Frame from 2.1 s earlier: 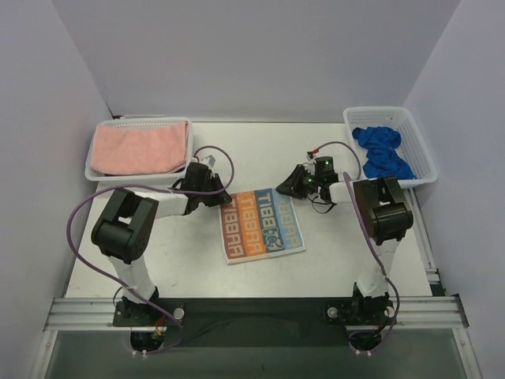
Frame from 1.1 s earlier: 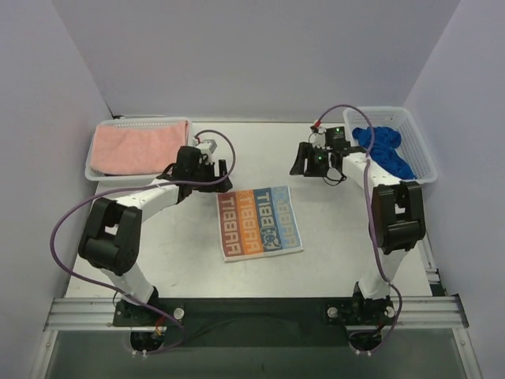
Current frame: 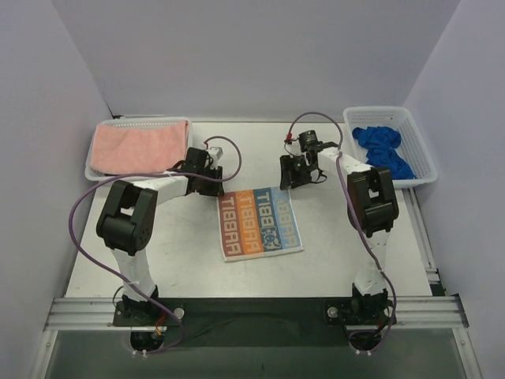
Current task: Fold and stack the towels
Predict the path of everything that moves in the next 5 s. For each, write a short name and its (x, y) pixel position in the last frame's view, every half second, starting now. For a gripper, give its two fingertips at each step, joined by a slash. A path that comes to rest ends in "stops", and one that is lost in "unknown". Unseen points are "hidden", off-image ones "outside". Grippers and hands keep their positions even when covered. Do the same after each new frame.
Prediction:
striped lettered towel: (260, 223) (260, 223) (259, 222) (258, 212) (257, 216) (257, 225) (257, 227) stops
robot's left gripper: (217, 192)/(224, 193) (220, 194)/(222, 194) (220, 192)/(221, 192) (221, 179)/(221, 179) (217, 186)/(218, 186) (221, 217)/(221, 217) (221, 229)/(222, 229) (212, 234)/(230, 233) (226, 226)/(236, 226) (223, 244)/(232, 244) (221, 238)/(232, 238)
robot's right gripper: (281, 187)/(289, 186) (281, 188)/(286, 187) (283, 188)/(284, 187) (287, 178)/(288, 178) (288, 187)/(289, 187) (290, 206)/(290, 206) (292, 220)/(292, 220) (286, 221)/(298, 221) (283, 212)/(286, 212) (289, 238)/(290, 238) (287, 225)/(289, 226)

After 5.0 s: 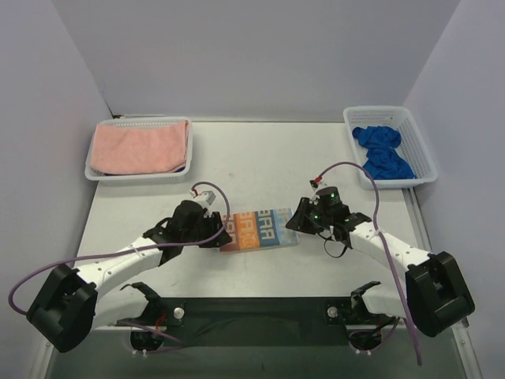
striped lettered towel: (259, 230) (261, 232) (249, 235) (258, 231) (263, 232) (264, 234) (262, 235) (261, 235) (260, 235) (246, 206) (198, 144)
robot's left gripper: (222, 239)/(232, 239) (215, 247)/(228, 245) (176, 219)/(198, 210) (165, 233)/(188, 222) (165, 233)/(188, 223) (190, 234)/(209, 222) (212, 234)/(228, 220) (224, 236)/(238, 221) (229, 232)/(230, 231) (227, 199)/(228, 199) (197, 132)/(198, 132)
robot's right gripper: (287, 226)/(289, 226) (292, 235)/(295, 236) (237, 238)/(253, 225) (220, 259)/(229, 243) (225, 251)/(226, 250) (231, 243)/(231, 242) (226, 238)/(226, 238) (225, 237)/(226, 237) (226, 240)/(227, 238) (254, 236)/(274, 222) (285, 236)/(307, 226)

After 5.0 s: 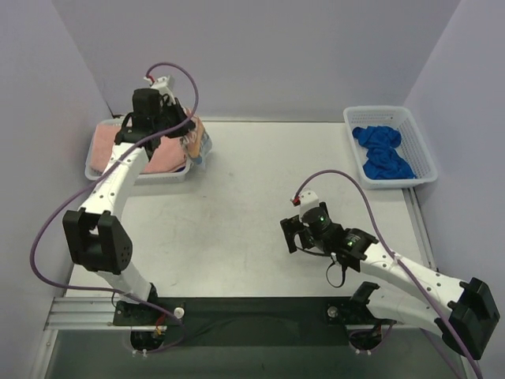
striped lettered towel: (195, 139) (186, 117) (184, 108) (182, 109) (176, 113) (169, 120) (161, 131) (156, 142) (153, 145) (148, 144) (144, 145)
robot's left gripper: (193, 125)/(194, 125) (174, 99)/(175, 99) (170, 90)/(171, 90) (170, 91)/(171, 91) (165, 97)/(166, 97) (157, 103)/(157, 102) (139, 122)/(140, 121) (131, 136)/(131, 135) (127, 141)/(128, 141) (122, 142)/(123, 141) (104, 144)/(124, 136)

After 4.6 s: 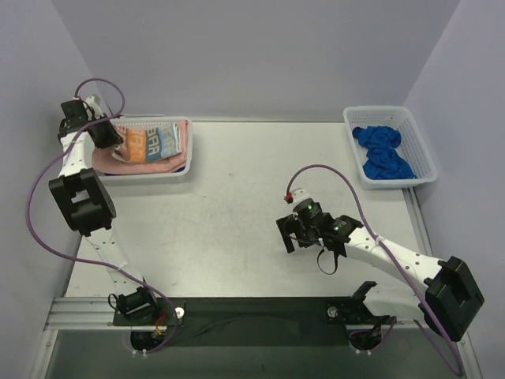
robot's left gripper: (119, 141)/(123, 139) (100, 144)/(120, 135) (129, 115)/(142, 112) (169, 133)/(179, 132) (152, 125)/(175, 122) (117, 150)/(128, 145) (105, 153)/(124, 143) (163, 168)/(190, 164) (193, 231)/(217, 230) stops
robot's right gripper: (285, 241)/(306, 231) (284, 239)/(306, 229) (284, 238)/(305, 228) (287, 235)/(309, 226) (288, 234)/(310, 225) (287, 231)/(309, 222) (295, 215)/(318, 208) (355, 143)/(383, 152) (374, 154)/(396, 165) (381, 156)/(381, 156) (373, 153)/(388, 164)

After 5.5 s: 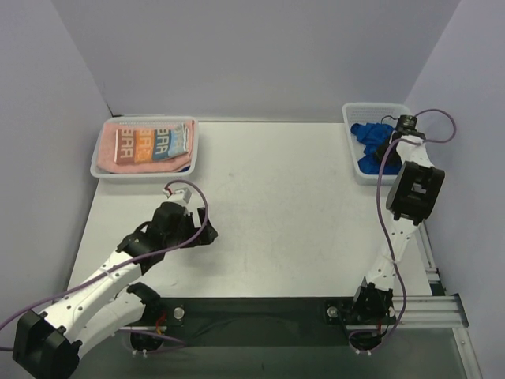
blue towel: (380, 149) (378, 131) (349, 127) (286, 205) (252, 265) (253, 261) (253, 261) (254, 243) (249, 227) (241, 229) (239, 233)
robot's left gripper: (193, 236)/(217, 232) (194, 234)/(218, 230) (196, 216)/(220, 214) (191, 217)/(214, 214) (192, 220)/(216, 217) (207, 236)/(228, 234) (222, 241)/(224, 241) (207, 230)/(207, 230) (202, 234)/(202, 234) (194, 245)/(204, 241) (189, 226)/(208, 222)
robot's right gripper: (374, 159)/(375, 160) (384, 130)/(384, 130) (367, 53)/(368, 53) (268, 185)/(268, 184) (259, 249)/(273, 238) (273, 241)/(288, 236) (243, 262)/(258, 252) (280, 235)/(280, 235) (294, 226)/(305, 224) (274, 230)/(286, 226) (256, 245)/(265, 240)

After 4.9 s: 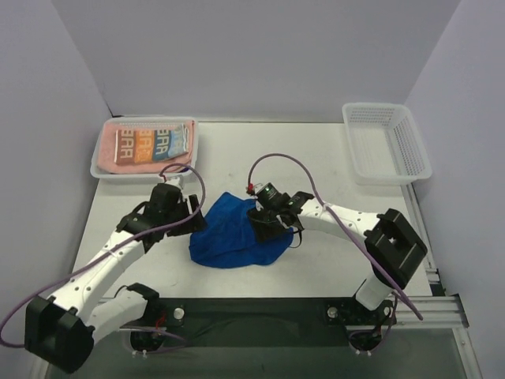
blue towel: (239, 233) (237, 235) (243, 241) (249, 241) (248, 241) (245, 243) (245, 250) (254, 256) (255, 256) (255, 256) (251, 250)
robot's left gripper: (187, 227)/(206, 223) (201, 205)/(222, 205) (216, 198)/(234, 202) (230, 199)/(230, 199) (221, 196)/(221, 196) (210, 203)/(210, 203) (185, 210)/(185, 210) (180, 217)/(180, 217) (181, 227)/(181, 227) (181, 227)/(181, 227) (182, 219)/(182, 219)
robot's right gripper: (256, 239)/(266, 234) (268, 276)/(276, 270) (280, 279)/(288, 274) (284, 263)/(294, 258) (277, 207)/(289, 206) (263, 221)/(269, 219) (284, 236)/(284, 236) (303, 247)/(316, 247) (260, 212)/(272, 210) (246, 214)/(254, 215) (252, 205)/(252, 205)

